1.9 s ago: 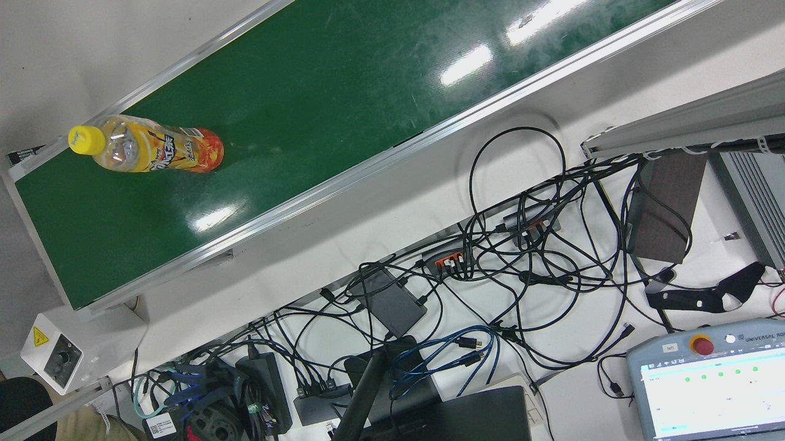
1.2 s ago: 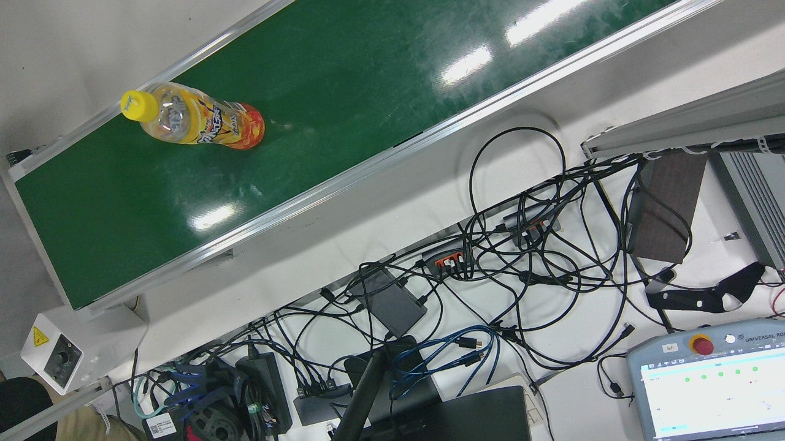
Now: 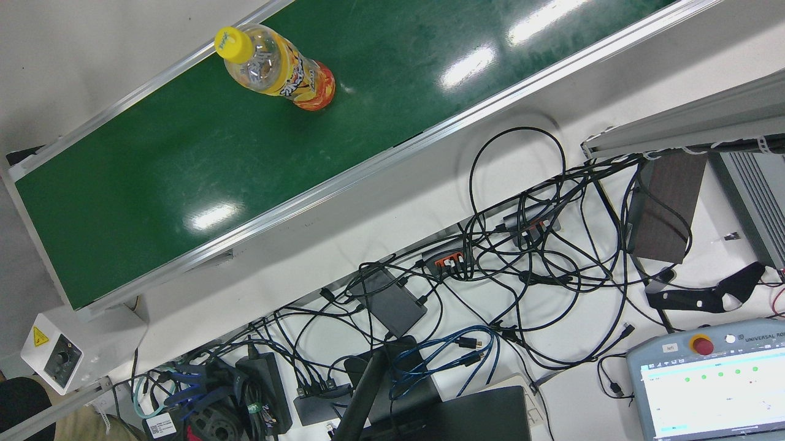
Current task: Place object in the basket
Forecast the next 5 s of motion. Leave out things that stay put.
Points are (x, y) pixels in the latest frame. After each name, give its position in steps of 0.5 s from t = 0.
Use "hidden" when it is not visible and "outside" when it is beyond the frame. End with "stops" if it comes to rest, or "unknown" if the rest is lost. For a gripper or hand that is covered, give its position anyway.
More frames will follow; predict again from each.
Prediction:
iced tea bottle with yellow cap: (277, 69) (308, 49) (337, 31) (362, 15) (398, 6) (441, 3) (476, 0) hidden hidden hidden hidden

